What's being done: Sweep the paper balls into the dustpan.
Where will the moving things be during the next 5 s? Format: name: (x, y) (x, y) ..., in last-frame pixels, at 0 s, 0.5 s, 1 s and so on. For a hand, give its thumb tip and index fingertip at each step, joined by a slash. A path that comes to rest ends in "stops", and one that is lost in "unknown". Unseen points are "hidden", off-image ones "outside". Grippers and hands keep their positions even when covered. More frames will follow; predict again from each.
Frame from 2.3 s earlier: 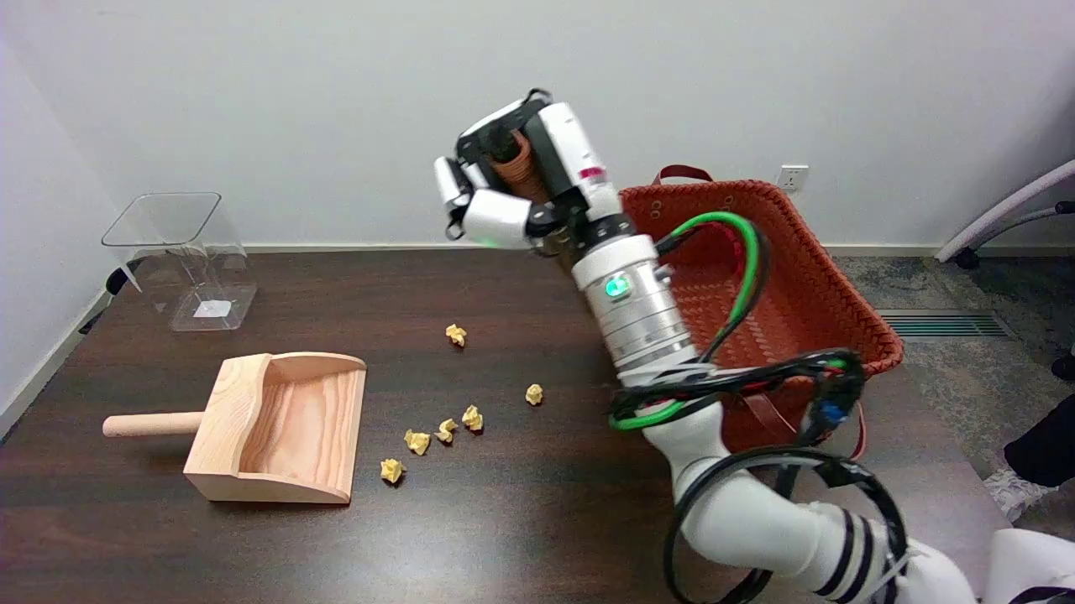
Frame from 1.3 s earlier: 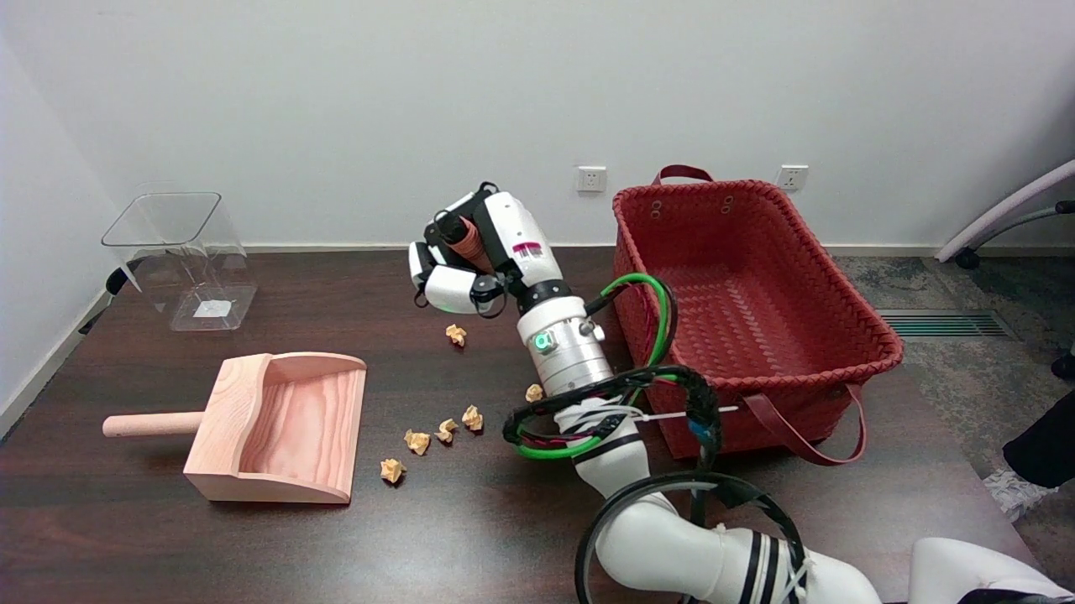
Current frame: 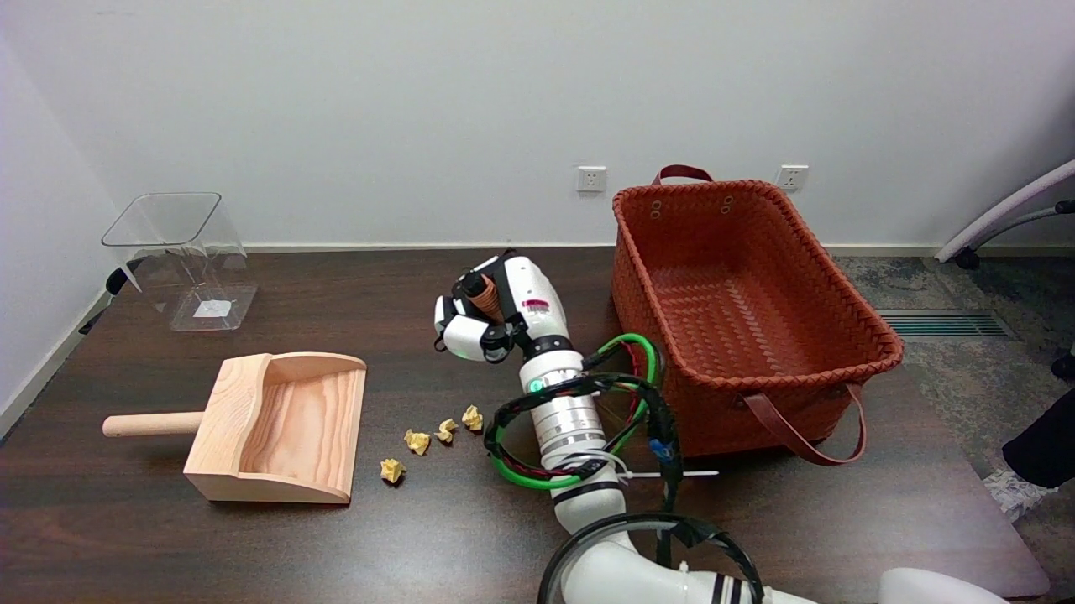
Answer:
brown hand broom: (537, 364) (512, 372) (464, 374) (427, 372) (390, 369) (361, 366) (333, 364) (292, 362) (250, 366) (248, 320) (278, 289)
yellow paper ball: hidden hidden (516, 399) hidden hidden hidden hidden hidden hidden hidden (328, 475)
yellow paper ball: (472, 418) (472, 418) hidden hidden hidden hidden hidden hidden hidden hidden (311, 480)
yellow paper ball: (447, 431) (447, 431) (447, 431) hidden hidden hidden hidden hidden hidden hidden (287, 473)
yellow paper ball: (417, 441) (417, 441) (417, 441) hidden hidden hidden hidden hidden hidden hidden (270, 471)
yellow paper ball: (391, 471) (391, 471) (391, 471) hidden hidden hidden hidden hidden hidden hidden (250, 465)
white five-fingered robot hand: (442, 300)/(460, 290) (410, 314)/(430, 304) (358, 322)/(378, 312) (323, 316)/(345, 306) (289, 310)/(312, 300) (259, 299)/(284, 291) (230, 290)/(257, 284) (195, 282)/(227, 277) (134, 273)/(168, 267) (105, 253)/(134, 238) (128, 234)/(153, 217)

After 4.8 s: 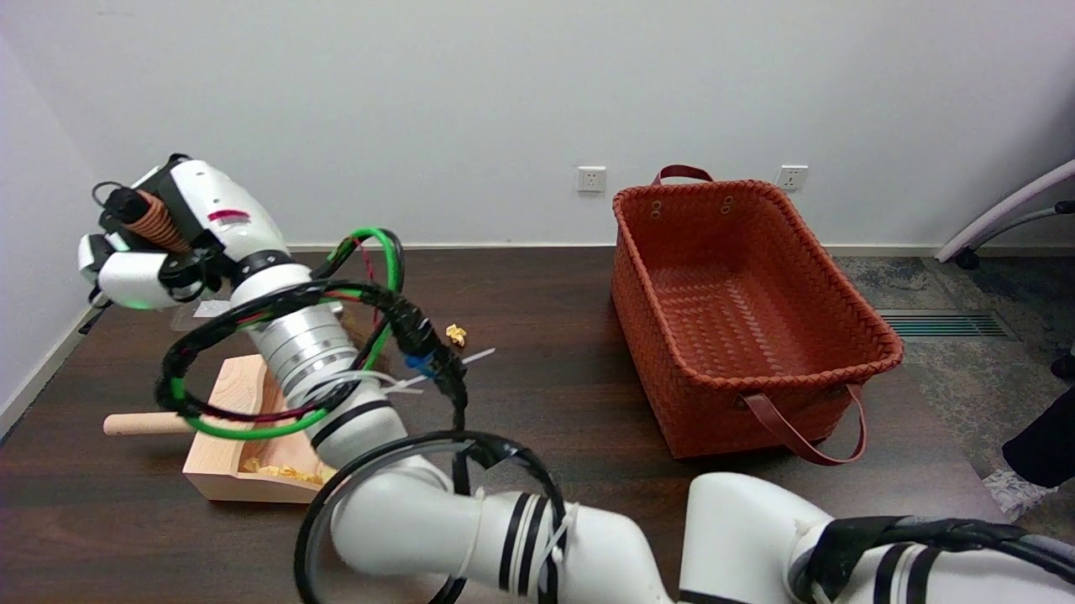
brown hand broom: (247, 292) (323, 284) (400, 275) (442, 258) (466, 274) (433, 306) (366, 342) (318, 348) (269, 354) (272, 322) (322, 339)
yellow paper ball: (455, 336) hidden hidden (455, 336) (455, 336) (455, 336) hidden hidden (265, 458) stops
white five-fingered robot hand: (87, 240)/(114, 221) (188, 226)/(212, 211) (289, 211)/(309, 200) (347, 198)/(366, 187) (383, 216)/(401, 206) (350, 236)/(371, 229) (268, 247)/(296, 238) (206, 248)/(237, 238) (144, 250)/(178, 238) (128, 259)/(154, 239) (178, 285)/(203, 260)

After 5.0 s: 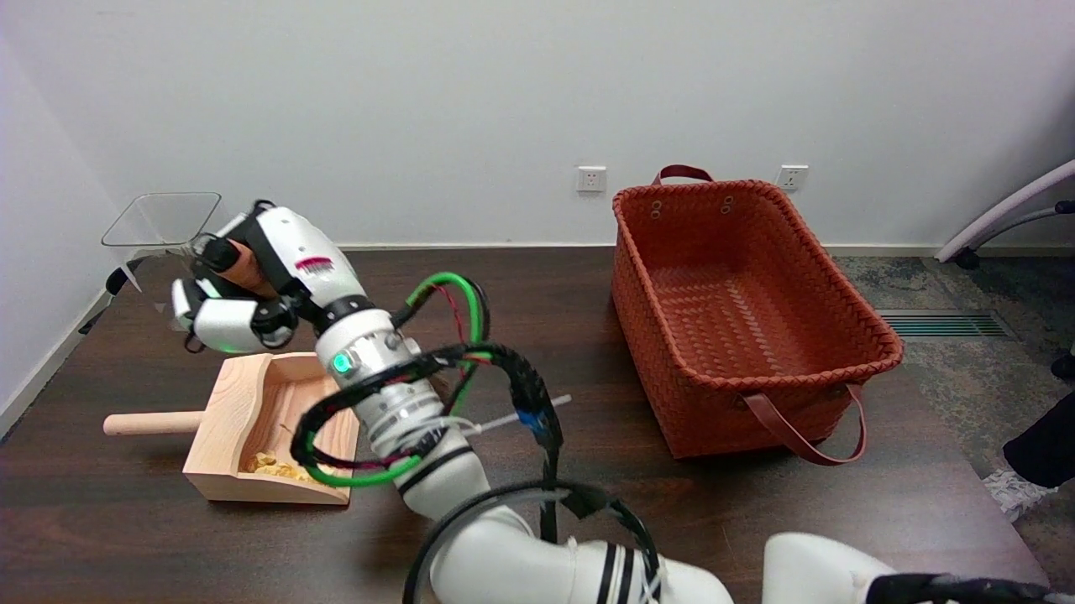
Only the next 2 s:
brown hand broom: (322, 339) (365, 376) (355, 418) (308, 446) (257, 464)
white five-fingered robot hand: (178, 285)/(203, 260) (238, 324)/(259, 306) (228, 361)/(251, 346) (174, 373)/(202, 359) (116, 371)/(150, 359)

